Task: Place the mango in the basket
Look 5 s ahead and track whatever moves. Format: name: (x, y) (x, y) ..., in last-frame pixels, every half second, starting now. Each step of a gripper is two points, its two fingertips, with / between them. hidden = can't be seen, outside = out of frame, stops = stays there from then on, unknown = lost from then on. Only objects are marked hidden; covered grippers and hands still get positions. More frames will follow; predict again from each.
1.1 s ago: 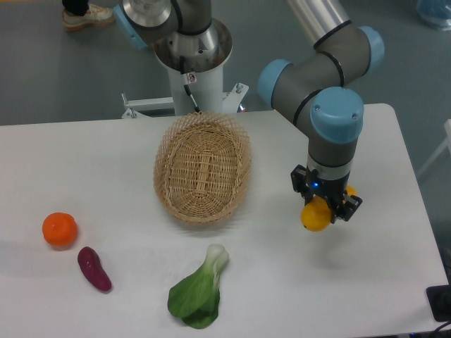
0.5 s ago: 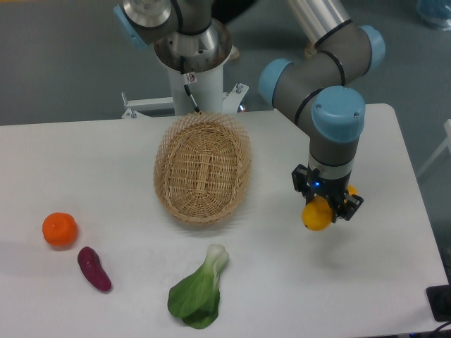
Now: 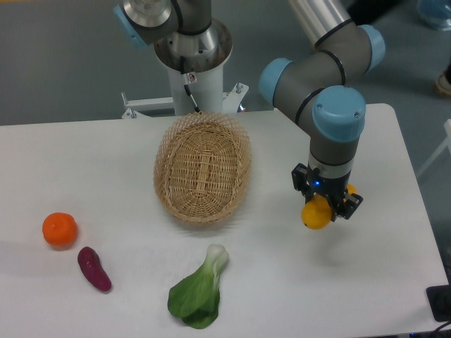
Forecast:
yellow mango: (327, 206) (308, 196) (268, 186) (233, 176) (226, 173) (219, 169) (212, 166) stops
gripper: (334, 217)/(311, 203) (312, 206)/(290, 192) (274, 198)/(254, 183) (236, 187)/(219, 171) (214, 178)/(200, 161) (209, 177)/(194, 157) (215, 184)/(194, 159) (254, 189)/(227, 166) (298, 213)/(265, 190) (326, 242)/(290, 218) (344, 248)/(305, 225)

